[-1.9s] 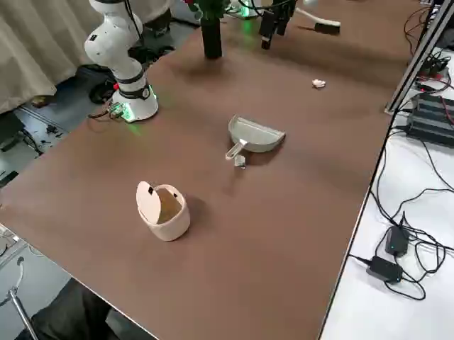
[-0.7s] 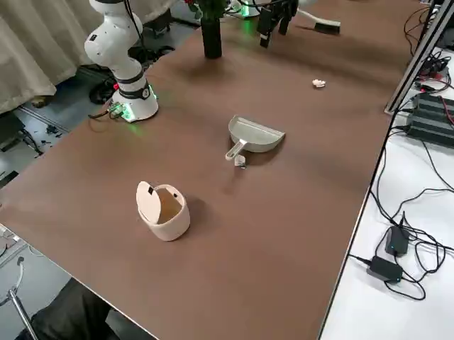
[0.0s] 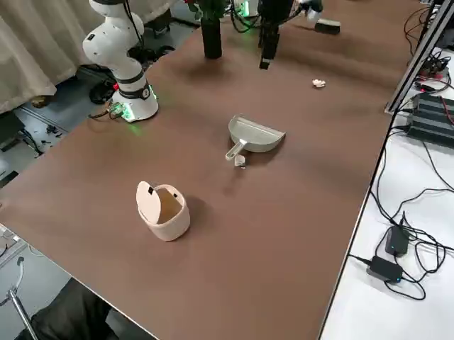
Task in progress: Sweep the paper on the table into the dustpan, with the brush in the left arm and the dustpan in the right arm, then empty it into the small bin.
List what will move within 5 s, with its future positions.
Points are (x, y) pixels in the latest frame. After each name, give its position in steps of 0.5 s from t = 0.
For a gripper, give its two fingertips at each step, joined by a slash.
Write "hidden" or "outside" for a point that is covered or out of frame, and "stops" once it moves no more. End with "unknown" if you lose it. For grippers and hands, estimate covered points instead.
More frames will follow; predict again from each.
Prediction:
hand brush with black bristles: (321, 23) (321, 23) (321, 23) (321, 23) (321, 23) (321, 23) (321, 23) (323, 22) (327, 20) (333, 17) (335, 19)
robot's left gripper: outside outside (310, 10)/(313, 3) (304, 18)/(307, 12) (304, 18)/(306, 12) (303, 18)/(306, 13) (304, 17)/(305, 14) (304, 16)/(305, 14) (310, 13)/(311, 11) (313, 9)/(314, 7) (315, 9)/(317, 7)
robot's right gripper: (263, 67)/(262, 48) (265, 94)/(246, 74) (263, 116)/(241, 100) (250, 138)/(229, 124) (246, 146)/(225, 133) (247, 150)/(227, 138) (245, 155)/(225, 144) (243, 160)/(226, 150) (240, 159)/(230, 154) (239, 158)/(232, 154) (243, 154)/(236, 150)

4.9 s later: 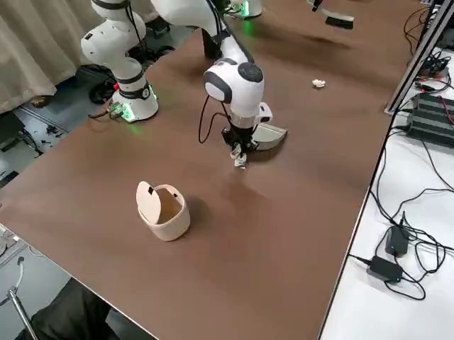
grey-green dustpan: (258, 134) (266, 126) (273, 118) (280, 109) (285, 104) (289, 101) (292, 100) (295, 99) stops
hand brush with black bristles: (335, 18) (336, 23) (331, 30) (323, 39) (321, 46) (321, 52) (319, 57) (316, 62) (314, 67) (312, 70) (309, 74)
robot's left gripper: (315, 8)/(316, 6) (317, 10)/(319, 8) (312, 17)/(315, 15) (304, 21)/(307, 19) (305, 30)/(308, 28) (303, 37)/(305, 35) (299, 42)/(301, 40) (297, 46)/(300, 44) (293, 50)/(296, 48) (291, 53)/(293, 51) (286, 61)/(289, 58)
robot's right gripper: (241, 156)/(234, 152) (249, 145)/(242, 141) (257, 131)/(250, 127) (263, 121)/(257, 117) (267, 116)/(261, 113) (271, 111)/(265, 108) (272, 111)/(267, 108) (274, 109)/(269, 106) (275, 108)/(270, 105) stops

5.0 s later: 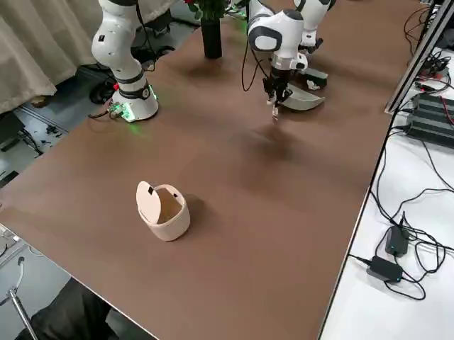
grey-green dustpan: (297, 96) (298, 96) (298, 96) (298, 96) (298, 95) (299, 92) (299, 90) (301, 97) (303, 104) (303, 112) (296, 124)
hand brush with black bristles: (309, 74) (308, 75) (306, 77) (304, 80) (313, 66) (330, 41) (346, 16) (346, 17) (346, 18) (345, 19) (341, 23)
crumpled white paper: (313, 85) (311, 86) (306, 88) (299, 92) (298, 92) (300, 90) (302, 89) (306, 96) (311, 104) (314, 112) (310, 125)
robot's left gripper: (286, 61)/(289, 58) (286, 62)/(288, 59) (282, 64)/(284, 62) (278, 69)/(280, 67) (285, 59)/(287, 57) (306, 29)/(307, 26) (325, 4)/(326, 1) outside outside (324, 11)/(325, 9) (319, 17)/(320, 15)
robot's right gripper: (276, 106)/(271, 102) (276, 106)/(271, 102) (276, 106)/(271, 102) (277, 106)/(271, 102) (275, 106)/(270, 102) (275, 101)/(269, 96) (274, 95)/(269, 90) (274, 97)/(269, 91) (271, 101)/(267, 95) (256, 107)/(255, 100) (245, 113)/(246, 106)

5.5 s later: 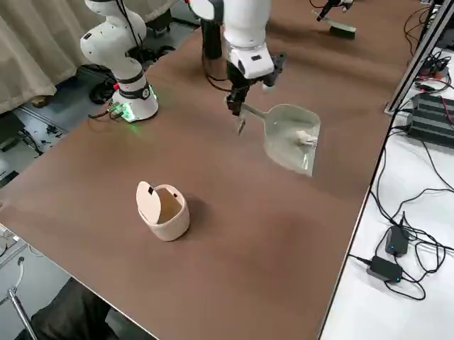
grey-green dustpan: (288, 137) (267, 151) (253, 165) (258, 168) (291, 156) (295, 151) (279, 151) (267, 150) (260, 149) (248, 155) (233, 164)
crumpled white paper: (306, 138) (289, 149) (277, 165) (284, 169) (318, 156) (314, 154) (286, 159) (266, 160) (259, 159) (245, 166) (230, 176)
robot's left gripper: (319, 18)/(320, 16) (319, 18)/(321, 15) (320, 18)/(324, 12) outside outside outside outside outside stops
robot's right gripper: (236, 113)/(240, 106) (210, 118)/(217, 111) (189, 129)/(199, 123) (220, 118)/(229, 112) (243, 112)/(253, 106) (257, 116)/(266, 110) (250, 114)/(260, 110) (239, 104)/(249, 100) (236, 99)/(246, 95) (227, 106)/(238, 102) (221, 115)/(230, 112)

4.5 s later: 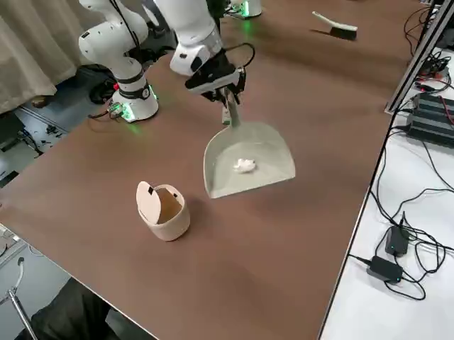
grey-green dustpan: (248, 155) (233, 164) (218, 170) (211, 170) (209, 168) (202, 169) (200, 169) (199, 169) (197, 169) (202, 166) (207, 163)
crumpled white paper: (245, 166) (230, 176) (212, 189) (202, 193) (197, 192) (189, 192) (185, 192) (182, 192) (179, 192) hidden hidden
robot's right gripper: (227, 106)/(238, 102) (221, 115)/(230, 112) (212, 118)/(221, 116) (209, 118)/(219, 116) (208, 115)/(217, 113) (203, 115)/(212, 114) (200, 117)/(208, 116) (201, 116)/(209, 115) (201, 115)/(209, 114) (202, 114)/(210, 113) (209, 110)/(217, 108)

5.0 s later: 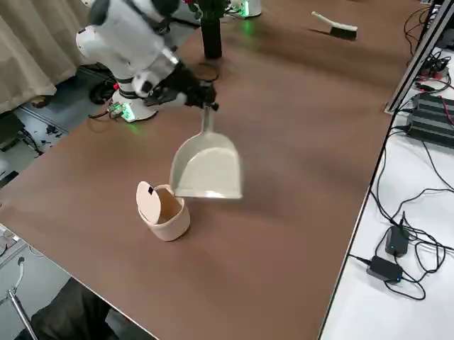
grey-green dustpan: (207, 163) (242, 140) (277, 117) (282, 100) (279, 90) (270, 104) (260, 119) (259, 127) (261, 133) stops
robot's right gripper: (209, 110)/(217, 108) (224, 90)/(234, 86) (236, 81)/(244, 77) (233, 76)/(237, 70) (234, 85)/(231, 79) (241, 108)/(233, 103) (244, 136)/(236, 133) (249, 147)/(241, 144) (249, 153)/(242, 150) (250, 155)/(242, 152) (257, 156)/(240, 150)

